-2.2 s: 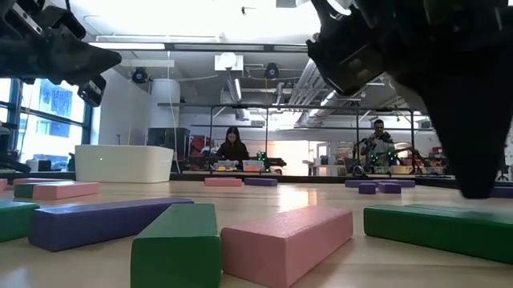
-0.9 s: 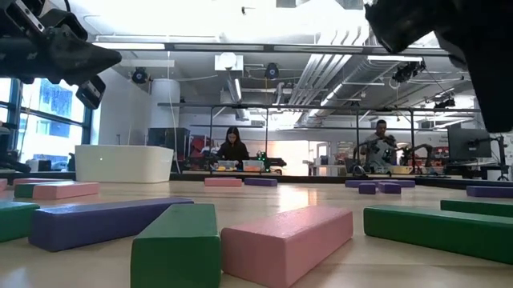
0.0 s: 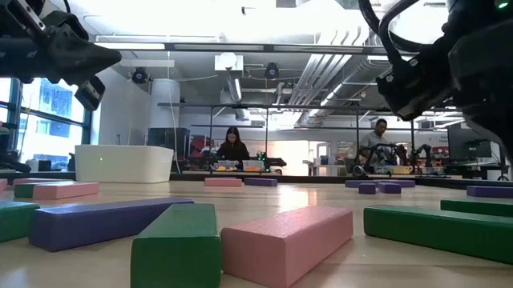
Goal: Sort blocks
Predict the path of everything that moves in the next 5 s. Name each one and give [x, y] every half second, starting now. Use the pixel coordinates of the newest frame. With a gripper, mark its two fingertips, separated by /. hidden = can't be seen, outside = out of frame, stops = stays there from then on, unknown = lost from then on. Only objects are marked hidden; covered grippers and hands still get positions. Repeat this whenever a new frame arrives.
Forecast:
green block: [487, 210] [479, 21] hidden hidden hidden hidden hidden hidden hidden hidden hidden
green block: [447, 232] [447, 232] [447, 232] [447, 232] [447, 232] [448, 232] [460, 226] [475, 188] [468, 117] hidden hidden
robot's left gripper: [120, 57]/[120, 57] [121, 38]/[121, 38] [124, 42]/[124, 42] [124, 43]/[124, 43] [124, 43]/[124, 43] [124, 43]/[124, 43] [125, 45]/[125, 45] stops
robot's right gripper: outside outside outside outside outside [445, 197]/[479, 216] [501, 230]/outside [511, 230]/outside [506, 179]/[506, 179] outside outside

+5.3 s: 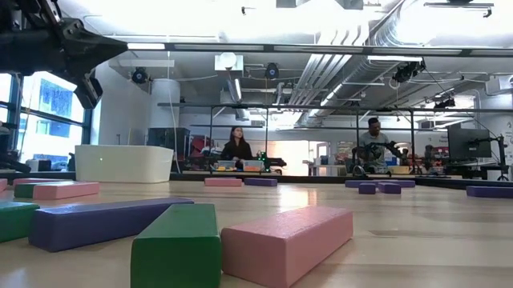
green block: [42, 190] [42, 190] [42, 190] [42, 190] [42, 190] [42, 190] [35, 189] [37, 175] [127, 91] [238, 73] [275, 78]
robot's left gripper: [127, 47]/[127, 47] [129, 50]/[129, 49] [110, 60]/[102, 35] [57, 130]/[68, 123] [31, 146]/[55, 148] [43, 168]/[63, 173] [22, 192]/[44, 197] [32, 188]/[33, 189] [120, 85]/[119, 83] [242, 79]/[241, 78] [262, 93]/[262, 93]
robot's right gripper: outside outside outside [351, 46]/[368, 52] [360, 77]/[369, 97] [356, 69]/[367, 96] [354, 69]/[365, 95] [353, 68]/[365, 94] [305, 3]/[315, 37] [280, 52]/[297, 85] [284, 62]/[302, 94]

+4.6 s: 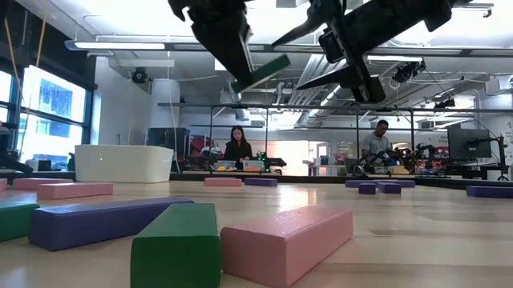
green block: [261, 74] [279, 79] [288, 80] [293, 79] hidden hidden hidden hidden hidden hidden hidden
robot's left gripper: [251, 85]/[250, 84] [267, 92]/[267, 91] [277, 89]/[278, 88] [282, 87]/[283, 85] [230, 65]/[229, 60] [212, 41]/[216, 26] [217, 34]/[220, 18] [206, 17]/outside [146, 24]/outside outside outside
robot's right gripper: [280, 55]/[296, 87] [285, 66]/[303, 97] [288, 73]/[297, 90] [293, 83]/[293, 84] [327, 72]/[327, 73] outside outside outside outside outside [498, 15]/[470, 56]

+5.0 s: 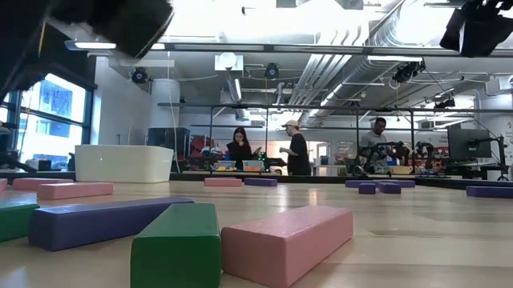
robot's left gripper: outside outside/[7, 153] outside/[7, 147] outside outside [71, 21]/[73, 11] outside outside outside outside outside
robot's right gripper: [498, 15]/[470, 56] [500, 17]/[469, 57] [490, 43]/[464, 76] [467, 9]/[448, 53] outside outside outside outside outside outside outside

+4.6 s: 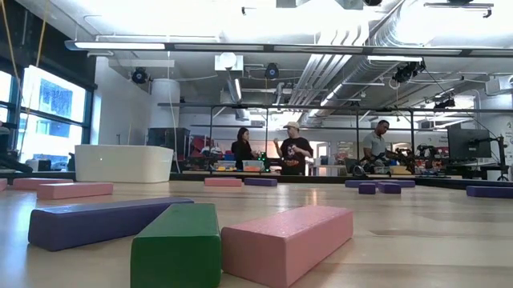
green block: [180, 246] [180, 246] [180, 246] [180, 246] [180, 246] [180, 246] [180, 246] [180, 246] [180, 246] [183, 247] [198, 221]
robot's left gripper: outside outside outside outside outside outside outside [238, 27]/[216, 17] [243, 141]/[194, 139] [222, 170]/[162, 167] [216, 245]/[151, 252]

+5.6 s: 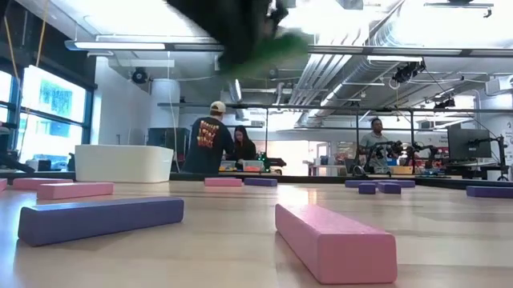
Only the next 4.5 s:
green block: [263, 56] [313, 8] [321, 9] [327, 10] [329, 10] [337, 6] [345, 2] hidden hidden hidden
robot's left gripper: [259, 60]/[251, 56] [304, 18]/[303, 11] [317, 21]/[317, 16] [318, 21]/[319, 17] [317, 26]/[319, 21] [316, 28]/[318, 24] [294, 13]/outside outside outside outside
robot's right gripper: outside outside/[371, 17] outside/[354, 31] [335, 16]/[338, 22] [331, 9]/[334, 18] [333, 15]/[334, 17] [350, 2]/[351, 2] outside outside outside

